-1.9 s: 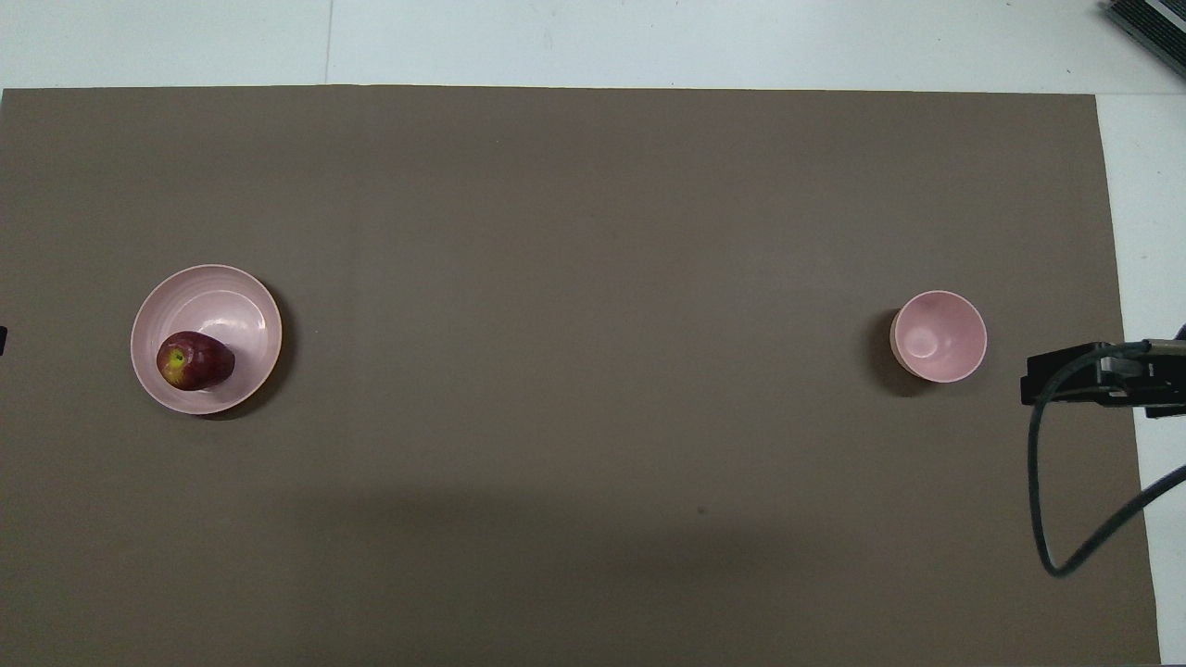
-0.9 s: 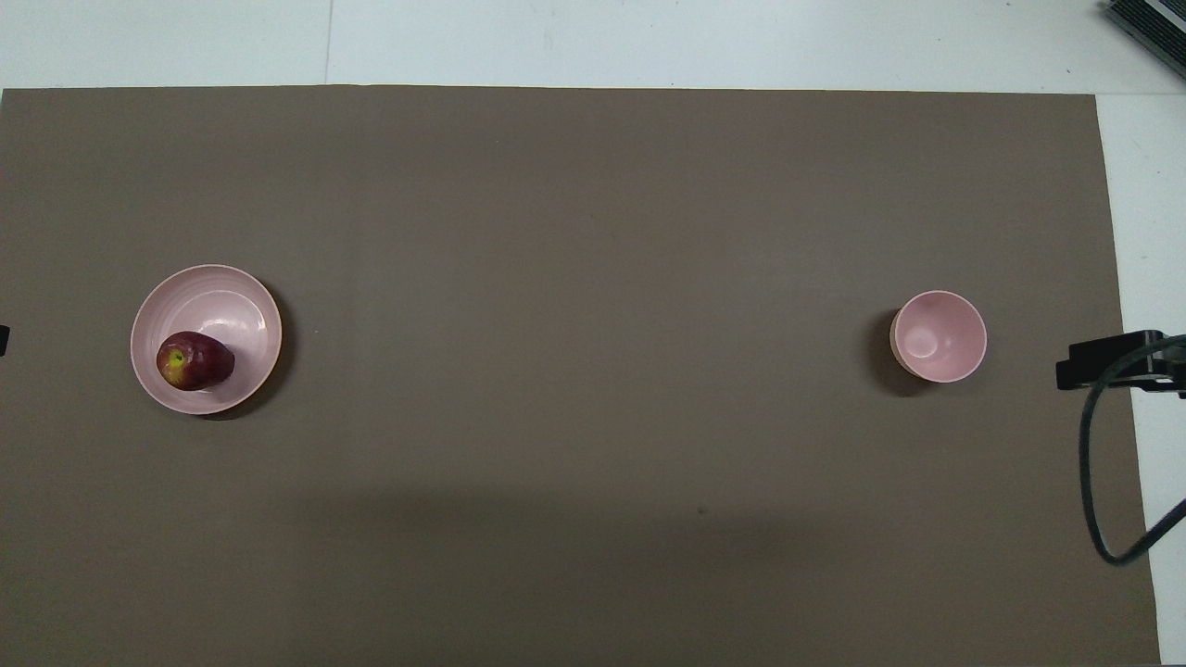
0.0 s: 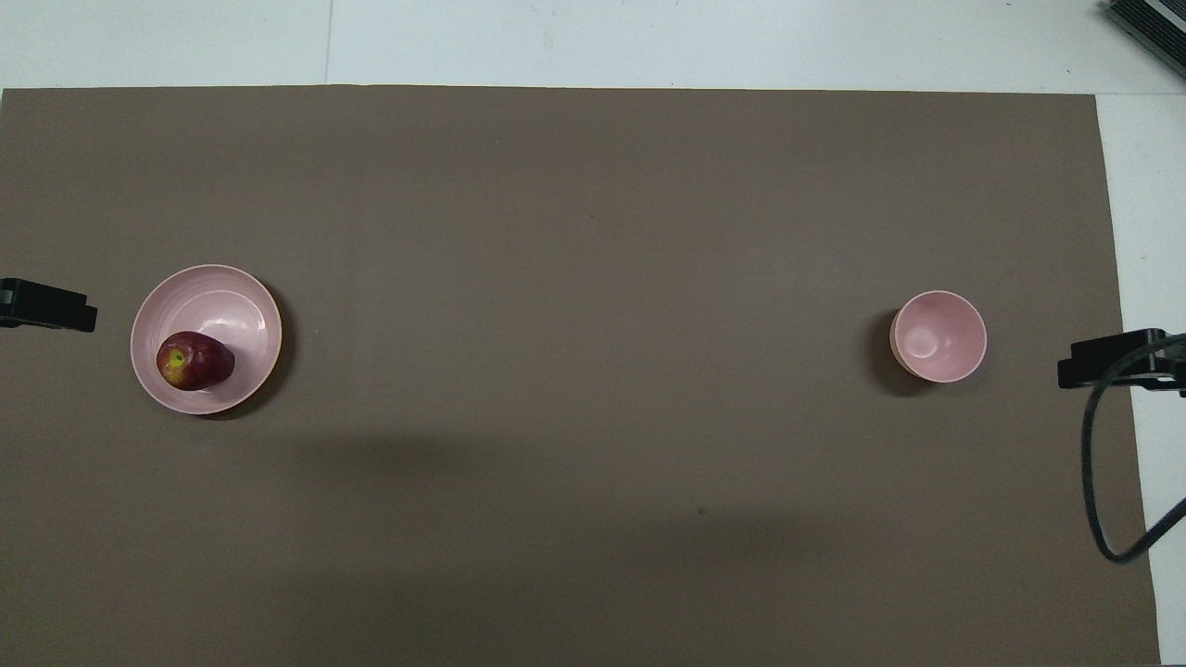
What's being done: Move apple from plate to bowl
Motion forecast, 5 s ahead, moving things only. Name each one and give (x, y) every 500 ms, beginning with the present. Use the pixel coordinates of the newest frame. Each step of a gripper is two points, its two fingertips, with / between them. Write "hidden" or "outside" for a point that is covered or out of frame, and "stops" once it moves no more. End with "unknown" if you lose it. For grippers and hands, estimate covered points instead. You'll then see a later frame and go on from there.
dark red apple: (195, 361) (195, 361) (195, 361) (195, 361) (194, 362) (185, 347) (209, 327) (327, 329) (498, 327) (621, 324) (646, 329)
robot's left gripper: (119, 319)/(21, 312) (150, 339)/(66, 333) (189, 348)/(114, 342) (208, 349)/(138, 345) (218, 353)/(154, 352) (213, 343)/(157, 341) (221, 313)/(159, 308) (383, 320)/(331, 320) (544, 295)/(497, 304) (658, 305)/(611, 320) (660, 295)/(619, 315)
robot's right gripper: (1183, 385)/(1071, 375) (1184, 386)/(1073, 376) (1184, 386)/(1073, 376) (1183, 387)/(1072, 377) (1182, 387)/(1071, 377) (1182, 387)/(1071, 377) (1167, 384)/(1060, 381) (1129, 383)/(1037, 385) (1023, 347)/(955, 343) (964, 309)/(906, 338) (932, 292)/(890, 351)

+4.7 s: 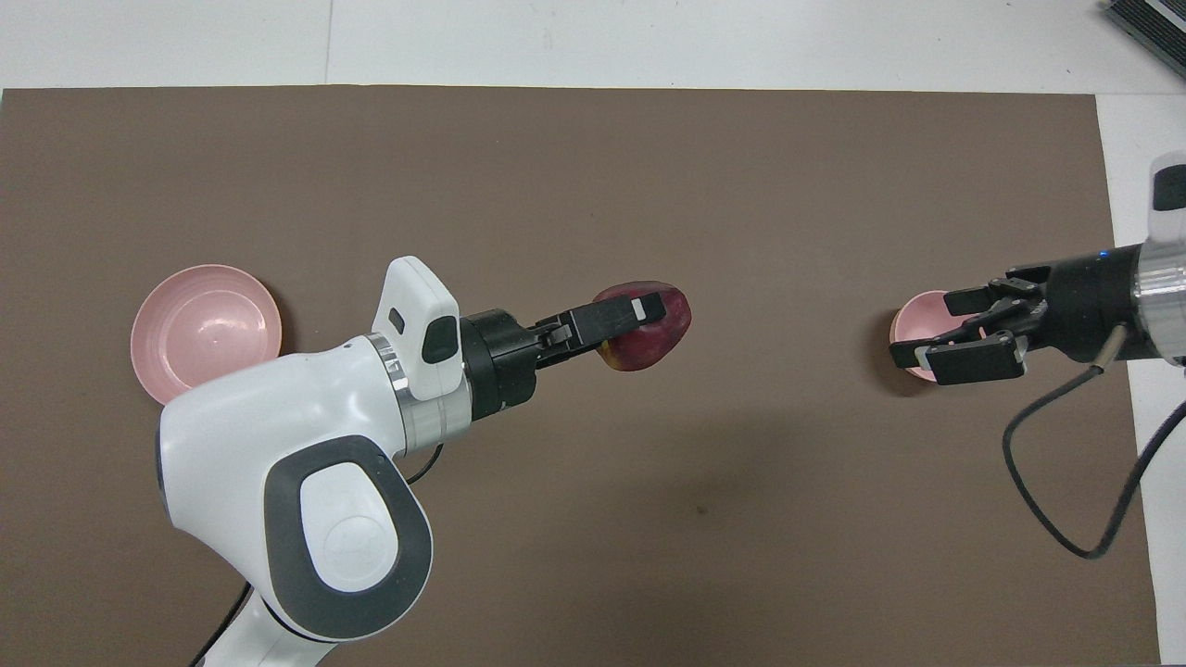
dark red apple: (641, 326) (651, 331) (664, 340) (675, 352) (666, 341) (671, 337) (683, 345) (691, 345) (688, 339) (678, 326) (687, 323)
robot's left gripper: (658, 297)/(615, 316) (664, 298)/(623, 318) (683, 315)/(641, 334) (691, 325)/(650, 344) (677, 312)/(638, 333) (685, 308)/(646, 328) (699, 317)/(658, 336) (708, 317)/(665, 334) (710, 320)/(666, 336) (743, 351)/(681, 365) (743, 350)/(681, 365)
robot's right gripper: (945, 305)/(897, 352) (890, 264)/(855, 337) (826, 249)/(804, 334) (759, 238)/(734, 327) (742, 266)/(718, 358) (720, 280)/(696, 375) (721, 286)/(698, 383) (700, 298)/(679, 382) (702, 301)/(681, 382) (703, 296)/(683, 369) (705, 293)/(685, 365)

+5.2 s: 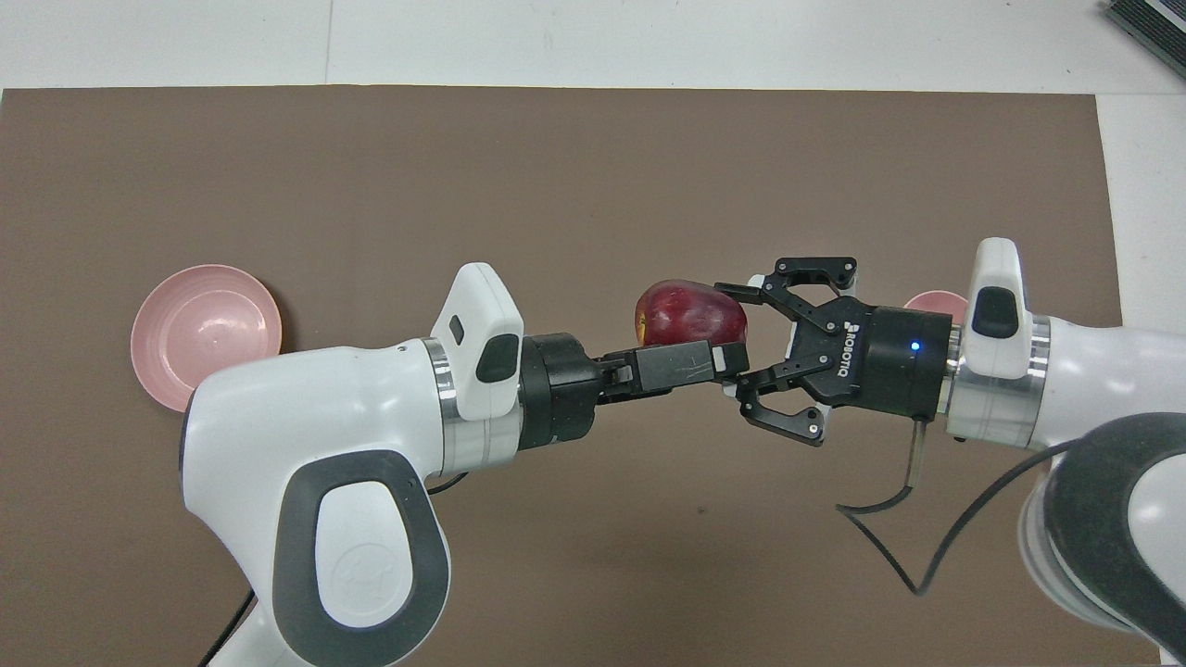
dark red apple: (691, 322) (696, 324) (839, 344) (922, 353) (983, 366) (1004, 353) (981, 336) (959, 329) (938, 326) stops
robot's left gripper: (742, 351)/(679, 365) (736, 354)/(668, 366) (642, 342)/(576, 350) (480, 332)/(409, 328) (355, 312)/(277, 306) (204, 266)/(106, 261) (56, 294)/outside (50, 292)/outside (41, 337)/outside (19, 345)/outside (11, 351)/outside
robot's right gripper: (718, 293)/(699, 364) (777, 297)/(762, 367) (856, 314)/(841, 377) (960, 329)/(937, 382) (1019, 346)/(991, 395) (1043, 324)/(1016, 371) (1018, 311)/(992, 356) (1001, 304)/(976, 348) (968, 304)/(943, 347) (977, 304)/(952, 346) (978, 304)/(953, 346)

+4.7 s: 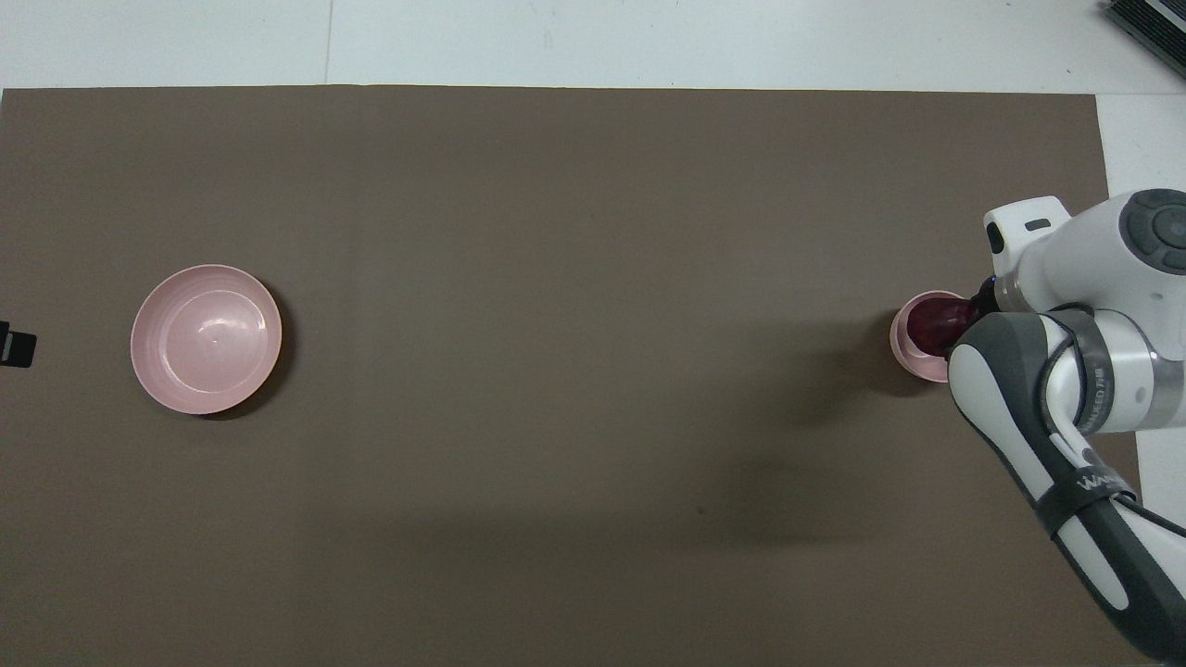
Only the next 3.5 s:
robot's left gripper: (15, 348)/outside (10, 355)/outside (4, 360)/outside outside stops
robot's right gripper: (979, 302)/(954, 344) (984, 298)/(950, 352) (995, 284)/(956, 341) (1031, 260)/(969, 309) (1008, 294)/(921, 307) (1104, 338)/(1002, 334) outside/(1109, 355) outside/(1121, 361)

